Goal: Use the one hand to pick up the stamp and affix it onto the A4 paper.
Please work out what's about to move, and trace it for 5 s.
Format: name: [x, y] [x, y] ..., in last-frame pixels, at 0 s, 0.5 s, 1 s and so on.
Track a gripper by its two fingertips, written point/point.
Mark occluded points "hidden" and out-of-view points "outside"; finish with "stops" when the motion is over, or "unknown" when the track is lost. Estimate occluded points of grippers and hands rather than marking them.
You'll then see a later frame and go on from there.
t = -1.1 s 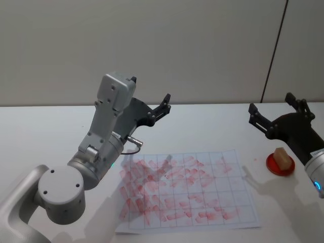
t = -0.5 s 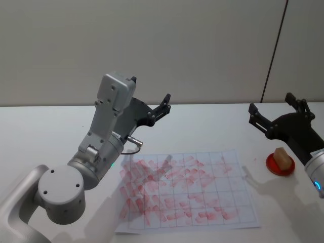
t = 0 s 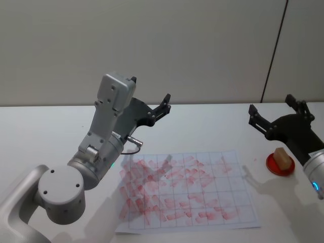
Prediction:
light brown rectangular stamp: [282, 159] [282, 159] [282, 159] [282, 159] [282, 159] [284, 159] [285, 160] [286, 162] [282, 152] [260, 130] [239, 140]
robot's right gripper: [251, 110]/[286, 100] [259, 122]/[294, 114] [266, 136]/[300, 129] [264, 150]/[295, 143] [270, 157]/[296, 151] [280, 157]/[291, 154] [283, 159]/[290, 158] [284, 164]/[291, 163] [280, 151]/[287, 149] [255, 123]/[263, 120] [235, 140]/[242, 137]

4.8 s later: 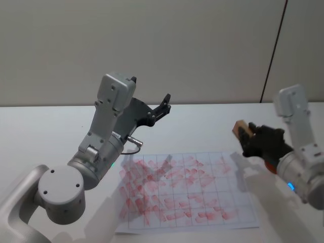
light brown rectangular stamp: [244, 132] [232, 153] [225, 161] [221, 167] [222, 167] [224, 167] [240, 128] [262, 117] [280, 134] [284, 151] [282, 158]
robot's right gripper: [241, 132]/[248, 129] [229, 152]/[236, 149] [219, 162]/[226, 158] [217, 169]/[224, 165] [218, 175]/[224, 171] [220, 171]/[227, 167] [233, 126]/[240, 123] [258, 117]/[265, 116] [276, 138]/[284, 138] [279, 154]/[288, 154] [270, 152]/[293, 149]

